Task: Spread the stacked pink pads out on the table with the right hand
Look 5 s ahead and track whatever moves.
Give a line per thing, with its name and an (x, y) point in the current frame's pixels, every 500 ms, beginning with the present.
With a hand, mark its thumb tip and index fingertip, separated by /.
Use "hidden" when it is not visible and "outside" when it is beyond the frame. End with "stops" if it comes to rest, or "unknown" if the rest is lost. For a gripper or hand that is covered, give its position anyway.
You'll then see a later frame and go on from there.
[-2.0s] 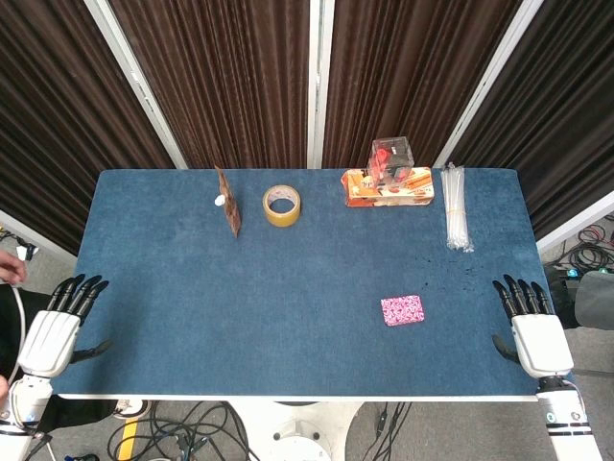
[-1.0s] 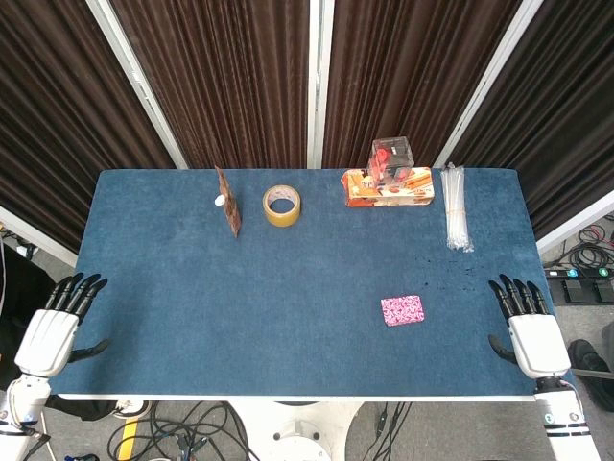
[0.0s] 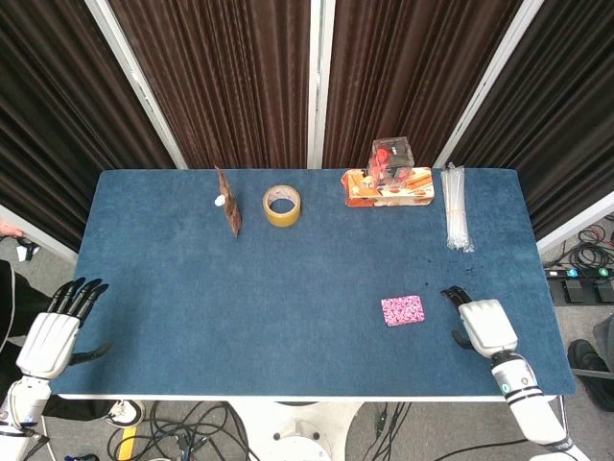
pink patterned pad: (402, 310) (402, 310) (402, 310) (402, 310) (402, 310) (402, 310) (403, 310) (403, 308) (403, 306) (402, 298) (391, 275)
left robot hand: (110, 345)/(108, 284) (107, 345)/(104, 284) (104, 345)/(101, 283) (103, 345)/(98, 283) (102, 346)/(97, 283) stops
right robot hand: (453, 330)/(441, 291) (424, 327)/(411, 292) (408, 325)/(395, 291) (404, 324)/(392, 291) (403, 324)/(391, 292) (403, 324)/(391, 293) (404, 323)/(392, 293) (404, 322)/(392, 292) (404, 319)/(392, 289) (402, 312)/(390, 282) (391, 289)/(379, 260)

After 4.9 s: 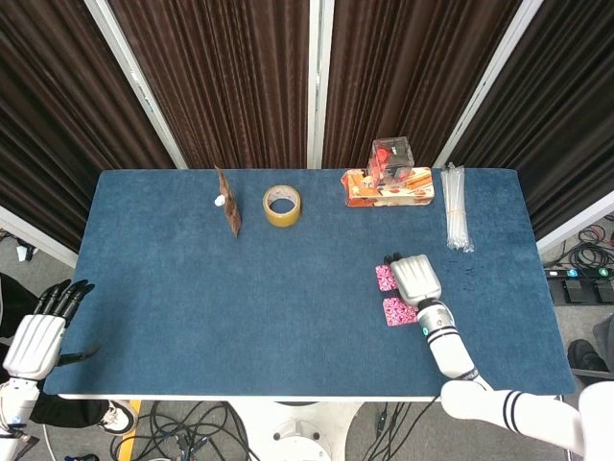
pink patterned pad: (396, 276) (369, 273) stops
right robot hand: (396, 290)/(385, 260) (371, 286)/(358, 256) (369, 285)/(354, 255) (373, 285)/(356, 247) (410, 305)/(392, 267) (428, 321)/(409, 283) (416, 324)/(399, 286) (408, 324)/(391, 289) stops

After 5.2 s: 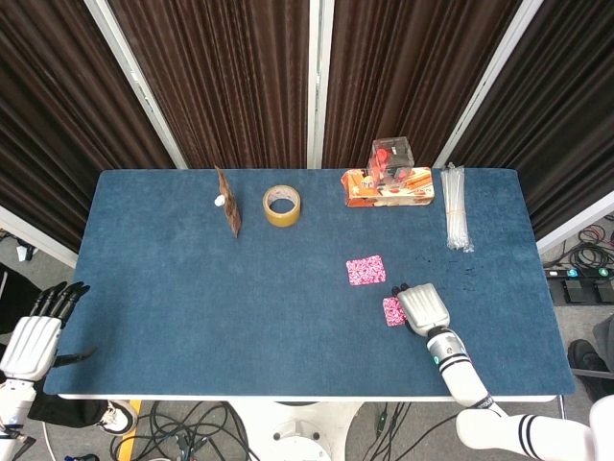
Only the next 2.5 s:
pink patterned pad: (404, 309) (411, 296) (432, 270) stops
right robot hand: (407, 322)/(392, 291) (413, 310)/(400, 279) (432, 284)/(422, 253) (429, 281)/(421, 249) (428, 285)/(416, 242) (450, 296)/(436, 245)

